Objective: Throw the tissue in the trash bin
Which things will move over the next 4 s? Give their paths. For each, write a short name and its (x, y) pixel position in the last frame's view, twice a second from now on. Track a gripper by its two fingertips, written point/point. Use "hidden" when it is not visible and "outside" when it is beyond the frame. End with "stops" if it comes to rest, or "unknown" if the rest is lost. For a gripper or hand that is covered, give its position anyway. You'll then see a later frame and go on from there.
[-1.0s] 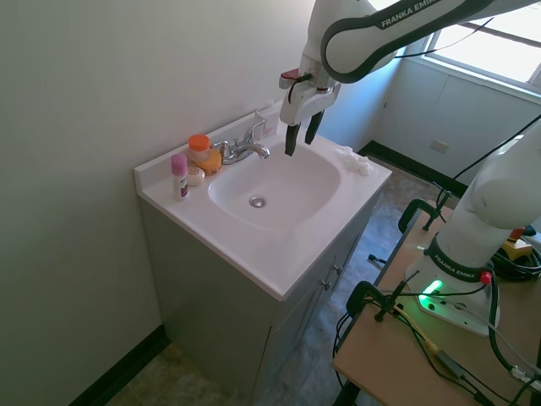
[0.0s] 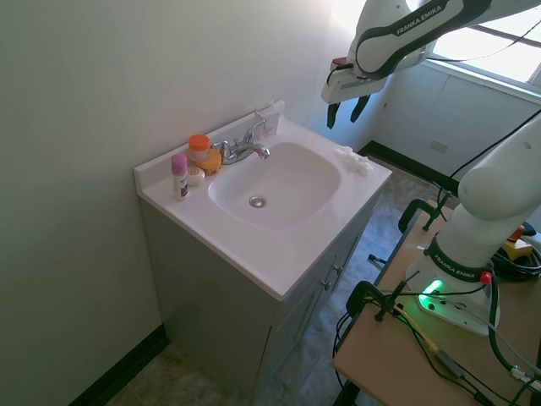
crumpled white tissue: (354, 160) (354, 160) (354, 160) (354, 160) (353, 158) (351, 137) (366, 99) hidden hidden
gripper: (354, 122)/(333, 128) (362, 146)/(343, 151) (363, 152)/(344, 158) (363, 157)/(349, 162) (358, 157)/(352, 159) (349, 137)/(349, 137) (369, 97)/(369, 97) (360, 116)/(360, 116) (360, 116)/(357, 116)

